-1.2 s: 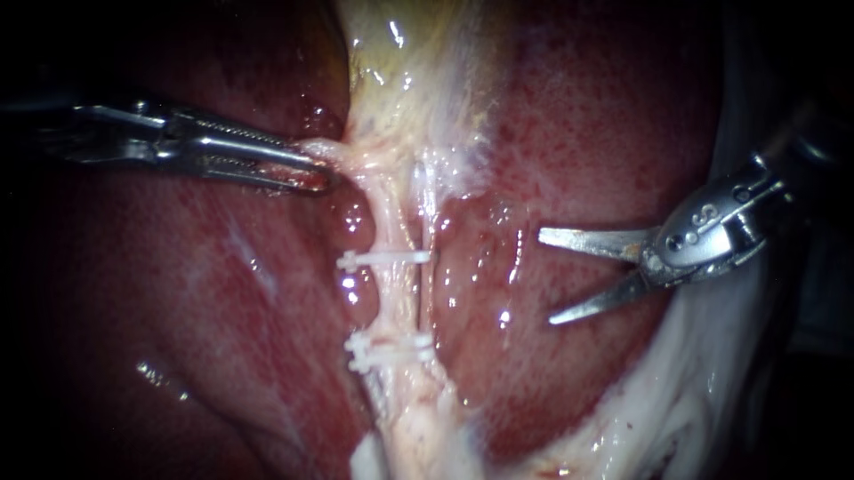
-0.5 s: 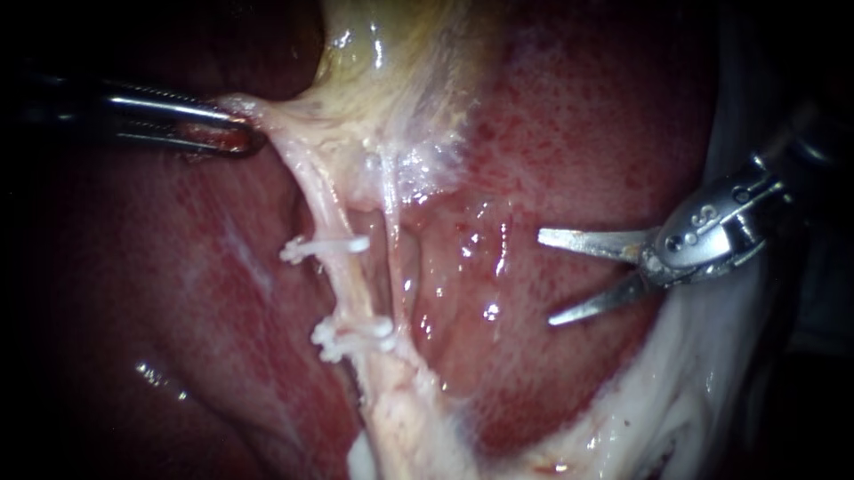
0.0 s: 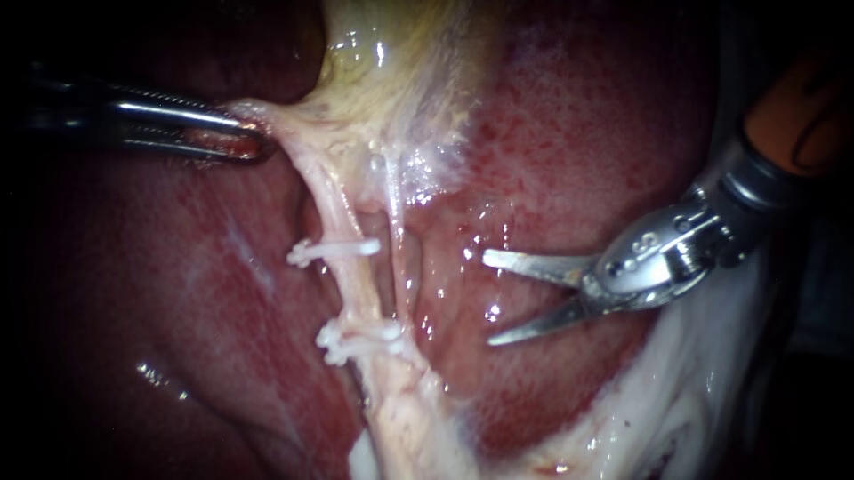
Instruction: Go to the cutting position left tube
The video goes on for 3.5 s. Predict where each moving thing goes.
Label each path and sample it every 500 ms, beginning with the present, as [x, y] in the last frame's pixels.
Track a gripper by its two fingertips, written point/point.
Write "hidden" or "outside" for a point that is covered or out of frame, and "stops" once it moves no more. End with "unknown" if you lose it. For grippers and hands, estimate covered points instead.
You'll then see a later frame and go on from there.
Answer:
right gripper: [484, 256]/[488, 341] [438, 267]/[439, 347] [391, 278]/[390, 352] [375, 281]/[373, 348] [367, 281]/[363, 341] [359, 287]/[348, 345] [320, 284]/[321, 342] [288, 281]/[299, 340]

